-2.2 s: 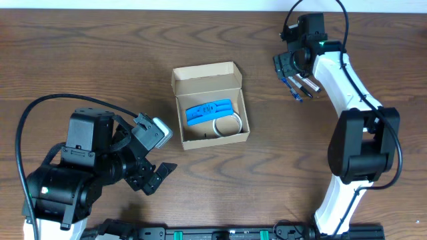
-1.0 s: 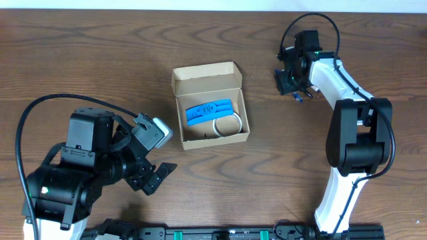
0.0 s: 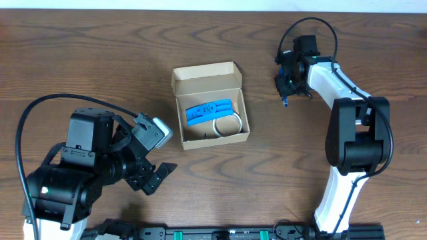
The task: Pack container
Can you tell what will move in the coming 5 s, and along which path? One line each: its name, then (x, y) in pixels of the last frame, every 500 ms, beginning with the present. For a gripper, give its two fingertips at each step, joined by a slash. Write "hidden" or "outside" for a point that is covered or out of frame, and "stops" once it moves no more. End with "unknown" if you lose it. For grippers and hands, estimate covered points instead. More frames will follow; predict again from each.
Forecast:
blue pen: (283, 87) (277, 67) (271, 47) (249, 73) (222, 110) (216, 118) (210, 126) (208, 128) stops
robot's right gripper: (281, 89)/(286, 88) (282, 88)/(283, 88) (270, 47)/(271, 47) (234, 86)/(234, 85) (216, 111)/(216, 110) (213, 127)/(213, 127) (213, 128)/(213, 127) (214, 129)/(214, 128) (215, 133)/(213, 124) (214, 102)/(216, 93) (277, 61)/(287, 51)

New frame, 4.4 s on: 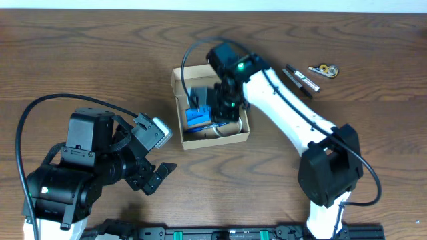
grey marker with black cap: (297, 83) (297, 83) (297, 83) (297, 83) (297, 83) (297, 83) (297, 83) (293, 85) (274, 54) (240, 79) (221, 106)
robot's right gripper: (214, 119)/(214, 109) (262, 62)/(271, 52) (298, 70)/(309, 62) (292, 79)/(304, 70) (289, 85)/(300, 78) (290, 84)/(302, 78) (288, 85)/(299, 80) (291, 83)/(292, 82) (270, 52)/(272, 51) (232, 81)/(233, 79) (211, 111)/(211, 110)

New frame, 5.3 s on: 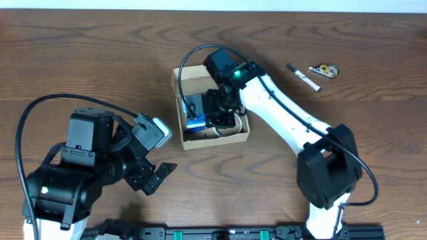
grey marker with black cap: (212, 121) (208, 132) (206, 138) stops
white marker with black cap: (304, 77) (304, 77) (304, 77) (304, 77) (304, 77) (304, 77) (304, 77) (303, 78) (302, 78) (298, 77) (284, 49)
robot's right gripper: (207, 125)/(207, 124) (209, 135)/(208, 125) (207, 128)/(206, 117) (250, 71)/(256, 58) (301, 53)/(312, 43) (299, 71)/(310, 63) (292, 79)/(306, 70) (293, 78)/(304, 70) (297, 75)/(300, 74) (294, 74)/(296, 74) (277, 39)/(279, 37)

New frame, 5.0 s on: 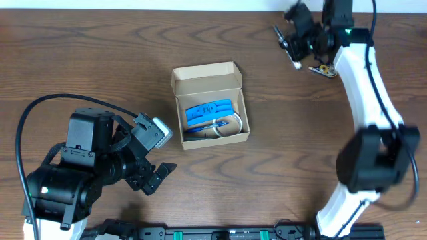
white marker with black cap: (288, 47) (238, 77) (216, 114) (219, 124) (219, 129) (219, 135) stops
robot's right gripper: (281, 42)/(283, 40) (222, 89)/(223, 86) (209, 117)/(209, 115) (210, 128)/(210, 124) (207, 135)/(206, 119) (223, 97)/(227, 68) (274, 72)/(292, 45) (297, 52)/(322, 32) (315, 54)/(343, 41) (313, 65)/(339, 55) (311, 71)/(335, 59)

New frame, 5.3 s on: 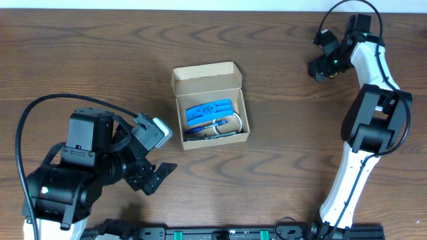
clear and yellow correction tape dispenser: (324, 70) (324, 73) (324, 74) (324, 75) (325, 74) (325, 70) (316, 63) (266, 56) (211, 87) (210, 104) (212, 108)
robot's right gripper: (311, 73)/(334, 61) (314, 78)/(332, 68) (319, 76)/(331, 71) (320, 75)/(330, 71) (321, 75)/(330, 71) (322, 74)/(330, 71) (316, 61)/(325, 58) (254, 50)/(262, 44) (201, 95)/(206, 87) (206, 111)/(208, 102) (213, 112)/(214, 103)

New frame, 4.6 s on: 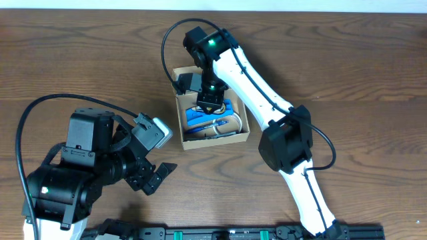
clear and yellow correction tape dispenser: (209, 108) (212, 108) (214, 110) (210, 121) (207, 127) stops
robot's left gripper: (149, 137)/(174, 166) (149, 137)/(174, 166) (149, 137)/(174, 166) (149, 137)/(174, 166) (149, 137)/(174, 166) (149, 137)/(174, 165) (151, 125)/(175, 155) (132, 89)/(160, 103) (124, 72)/(143, 69) (141, 70)/(148, 65) (167, 75)/(167, 75)
robot's right gripper: (208, 111)/(210, 102) (213, 112)/(214, 103) (213, 117)/(215, 104) (211, 118)/(214, 100) (213, 99)/(218, 85) (252, 70)/(252, 70) (251, 83)/(251, 83) (243, 81)/(243, 81) (245, 73)/(245, 73) (244, 74)/(244, 74) (243, 76)/(243, 76)

